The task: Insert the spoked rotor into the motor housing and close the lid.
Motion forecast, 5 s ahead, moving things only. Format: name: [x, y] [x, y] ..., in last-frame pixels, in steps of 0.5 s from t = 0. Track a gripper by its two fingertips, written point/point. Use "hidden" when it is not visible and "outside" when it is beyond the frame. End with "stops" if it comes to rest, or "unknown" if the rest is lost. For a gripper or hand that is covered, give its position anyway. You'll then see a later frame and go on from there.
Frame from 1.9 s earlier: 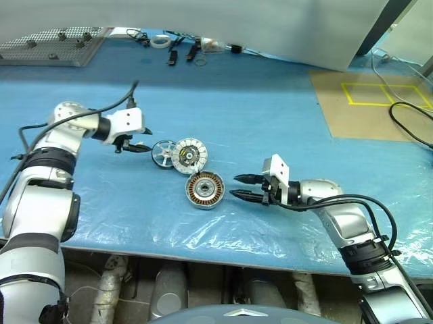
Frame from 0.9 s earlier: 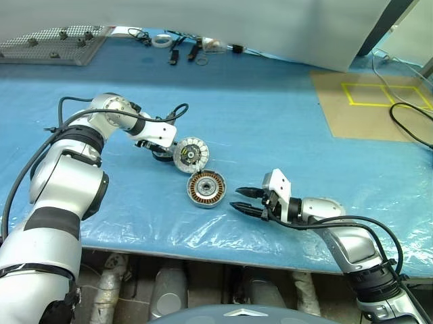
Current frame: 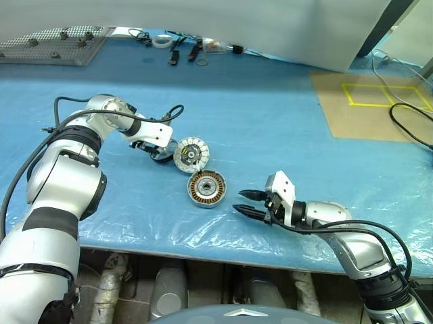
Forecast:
spoked rotor: [164, 150] [164, 151] [166, 153] [167, 153] [167, 154] [165, 154] [160, 155] [151, 148] [168, 154] [192, 171] [196, 174]
left gripper: [168, 144]/[160, 153] [169, 144]/[160, 155] [170, 144]/[162, 158] [170, 147]/[163, 159] [171, 150]/[163, 160] [168, 151]/[160, 161] [159, 148]/[156, 160] [148, 142]/[148, 156] [164, 148]/[164, 162] [187, 165]/[185, 180] [191, 167]/[189, 182]
right gripper: [238, 192]/[232, 206] [241, 194]/[235, 207] [243, 194]/[237, 207] [243, 195]/[237, 208] [242, 196]/[237, 209] [243, 194]/[237, 207] [239, 185]/[234, 199] [237, 176]/[232, 189] [238, 177]/[235, 191] [242, 183]/[239, 198] [245, 186]/[242, 202]

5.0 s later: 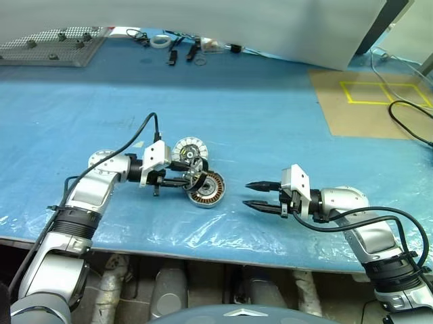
spoked rotor: [196, 174] [197, 180] [200, 176] [203, 178] [201, 181] [205, 186] stops
left gripper: [191, 167]/[189, 182] [191, 173]/[189, 188] [195, 170]/[194, 184] [198, 172]/[195, 186] [196, 173]/[193, 188] [198, 168]/[198, 189] [189, 160]/[191, 182] [182, 159]/[189, 179] [183, 156]/[193, 175] [199, 159]/[205, 174] [214, 177]/[214, 180]
right gripper: [245, 186]/[242, 202] [242, 183]/[237, 198] [242, 185]/[238, 200] [243, 186]/[239, 201] [245, 187]/[240, 202] [245, 187]/[241, 202] [241, 177]/[238, 192] [234, 168]/[230, 183] [227, 169]/[224, 183] [229, 170]/[225, 185] [233, 173]/[229, 187]

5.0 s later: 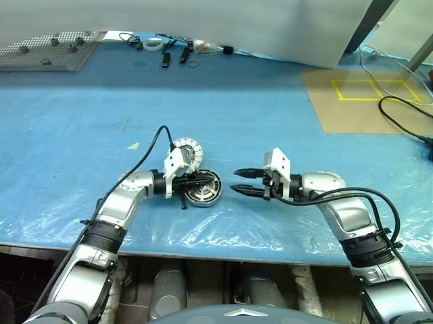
round silver motor lid: [185, 155] [186, 158] [186, 157] [186, 157] [186, 157] [185, 156] [192, 155] [199, 154] [203, 159] [206, 166] [210, 179]
left gripper: [214, 177]/[214, 180] [213, 184]/[213, 187] [199, 168]/[199, 170] [177, 170]/[177, 172] [166, 158]/[166, 160] [183, 153]/[185, 155] [194, 152]/[195, 154] [205, 150]/[205, 153] [211, 150]/[211, 153] [218, 155]/[218, 158] [218, 170]/[217, 173]
right gripper: [233, 173]/[229, 187] [233, 173]/[230, 188] [231, 170]/[228, 184] [219, 154]/[216, 167] [202, 167]/[200, 181] [200, 176]/[200, 179] [210, 184]/[210, 187] [222, 194]/[222, 196] [246, 190]/[246, 193] [253, 192]/[253, 195] [255, 193]/[255, 196]

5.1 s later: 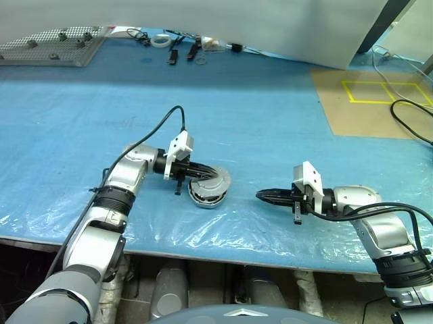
round silver motor lid: [210, 182] [211, 184] [211, 184] [210, 184] [209, 184] [207, 185] [204, 186] stops
left gripper: [218, 173]/[217, 176] [211, 177]/[210, 179] [202, 177]/[201, 179] [192, 178]/[192, 180] [184, 182]/[184, 184] [180, 187]/[180, 189] [181, 186]/[182, 188] [182, 184]/[182, 186] [183, 181]/[183, 183] [185, 182]/[185, 184] [186, 183]/[186, 185]
right gripper: [256, 194]/[256, 196] [246, 188]/[246, 191] [234, 181]/[234, 184] [222, 175]/[222, 178] [214, 170]/[215, 187] [205, 169]/[206, 198] [200, 172]/[201, 199] stops

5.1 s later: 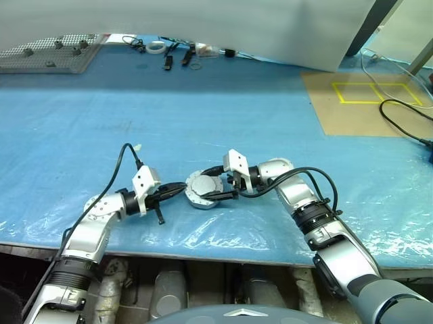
round silver motor lid: [204, 187] [205, 188] [206, 188] [206, 188] [206, 188] [205, 186] [203, 184] [203, 185] [203, 185] [201, 183] [198, 171]
motor housing with copper coils: [204, 190] [204, 190] [206, 191] [206, 191] [206, 191] [205, 189] [203, 187] [203, 187] [203, 187] [201, 184] [198, 173]
left gripper: [187, 184]/[187, 186] [191, 185]/[191, 187] [192, 185]/[192, 187] [192, 186]/[192, 188] [192, 186]/[192, 188] [192, 187]/[192, 189] [192, 189]/[192, 191] [191, 191]/[191, 193] [191, 191]/[191, 193] [190, 187]/[190, 189] [182, 177]/[181, 181]
right gripper: [200, 173]/[200, 196] [201, 174]/[201, 198] [205, 170]/[205, 197] [220, 167]/[217, 188] [227, 179]/[225, 185] [210, 188]/[216, 191] [208, 180]/[214, 184] [212, 178]/[216, 183] [212, 178]/[216, 183] [211, 176]/[215, 181] [209, 164]/[212, 171]

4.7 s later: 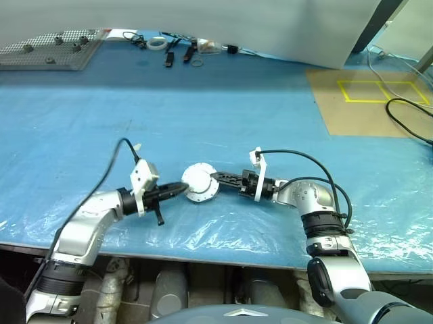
round silver motor lid: [200, 182] [196, 165] [191, 148] [190, 146] [188, 147] [187, 149] [188, 149] [190, 150] [192, 152] [180, 142] [141, 141]
motor housing with copper coils: [200, 183] [196, 166] [192, 150] [191, 148] [189, 149] [188, 151] [189, 151] [191, 152] [192, 153] [181, 143] [142, 142]
left gripper: [189, 184]/[189, 186] [177, 172]/[176, 177] [165, 161]/[162, 168] [173, 161]/[170, 169] [183, 156]/[179, 165] [194, 146]/[190, 156] [197, 138]/[194, 149] [197, 138]/[195, 149] [199, 140]/[196, 151] [186, 129]/[184, 140] [147, 129]/[147, 139]
right gripper: [210, 175]/[214, 180] [208, 158]/[211, 165] [206, 140]/[209, 150] [204, 139]/[207, 148] [202, 139]/[206, 149] [201, 141]/[205, 150] [201, 141]/[205, 151] [203, 141]/[206, 151] [204, 138]/[206, 152] [203, 136]/[205, 150] [206, 137]/[210, 146]

